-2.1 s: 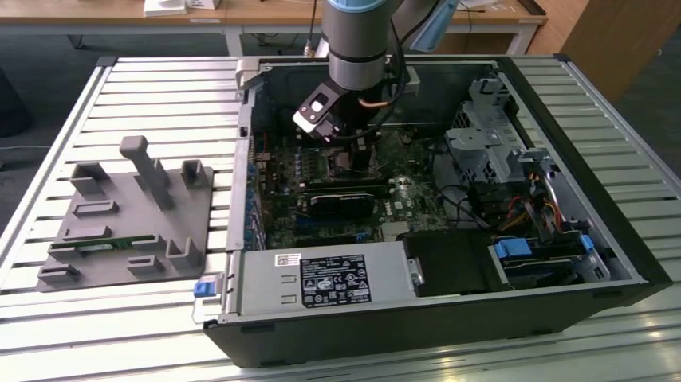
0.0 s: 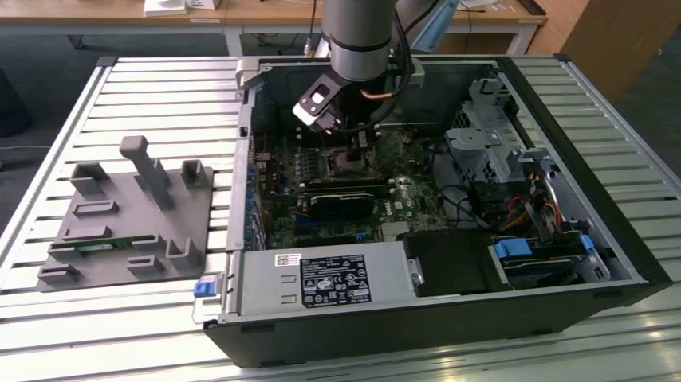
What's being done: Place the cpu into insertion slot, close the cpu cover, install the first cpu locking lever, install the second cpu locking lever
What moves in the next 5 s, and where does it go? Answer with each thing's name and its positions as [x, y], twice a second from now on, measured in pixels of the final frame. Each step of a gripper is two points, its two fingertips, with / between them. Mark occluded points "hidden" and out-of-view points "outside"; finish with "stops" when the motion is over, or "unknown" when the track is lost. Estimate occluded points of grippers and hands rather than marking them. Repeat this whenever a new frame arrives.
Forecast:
gripper: [353, 165]/[353, 164] [353, 163]/[353, 163] [353, 161]/[353, 161] [354, 160]/[353, 160] [354, 158]/[354, 158] [354, 154]/[354, 154] [355, 150]/[355, 149] [355, 145]/[355, 145] [356, 143]/[356, 143] [356, 145]/[356, 145] [364, 145]/[364, 145]

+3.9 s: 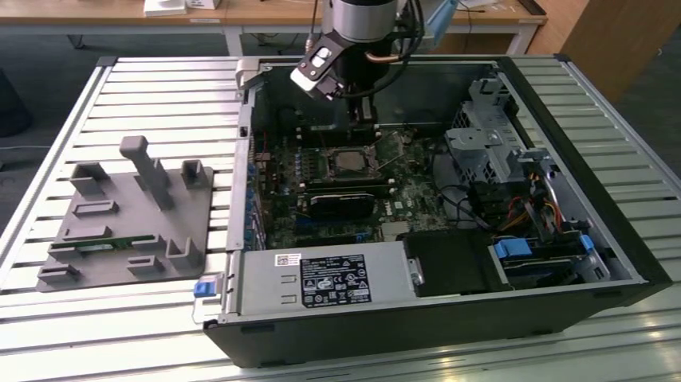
gripper: [356, 143]/[356, 143] [356, 144]/[356, 144] [362, 145]/[362, 145] [370, 144]/[369, 144] [373, 143]/[373, 143] [375, 142]/[375, 142] [378, 142]/[378, 142] [383, 142]/[383, 141] [387, 141]/[387, 141] [391, 141]/[391, 141] [394, 141]/[394, 141]

